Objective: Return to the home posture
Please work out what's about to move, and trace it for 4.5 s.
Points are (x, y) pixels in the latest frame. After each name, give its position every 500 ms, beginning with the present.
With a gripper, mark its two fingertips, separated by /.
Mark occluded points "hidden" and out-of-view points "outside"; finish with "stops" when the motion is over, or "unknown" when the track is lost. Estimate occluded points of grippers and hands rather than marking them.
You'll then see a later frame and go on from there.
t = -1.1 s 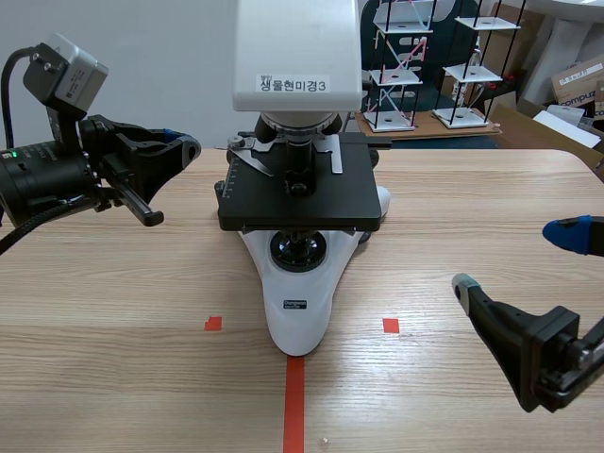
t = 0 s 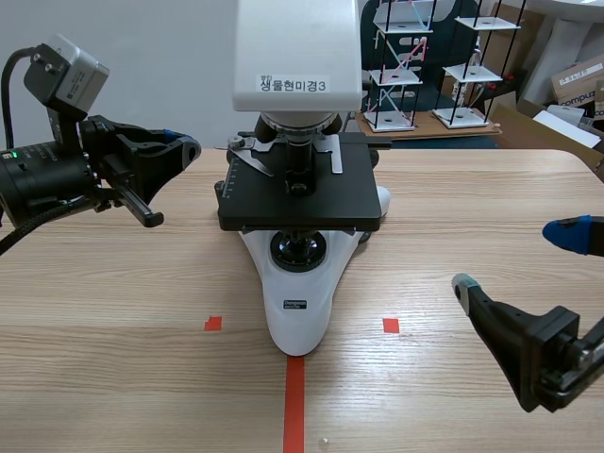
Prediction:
robot's left gripper: (192, 149)/(192, 149) (192, 149)/(192, 149) (192, 149)/(192, 149) (109, 164)/(153, 192) (65, 214)/(124, 268) (57, 248)/(123, 313) (59, 260)/(126, 324) stops

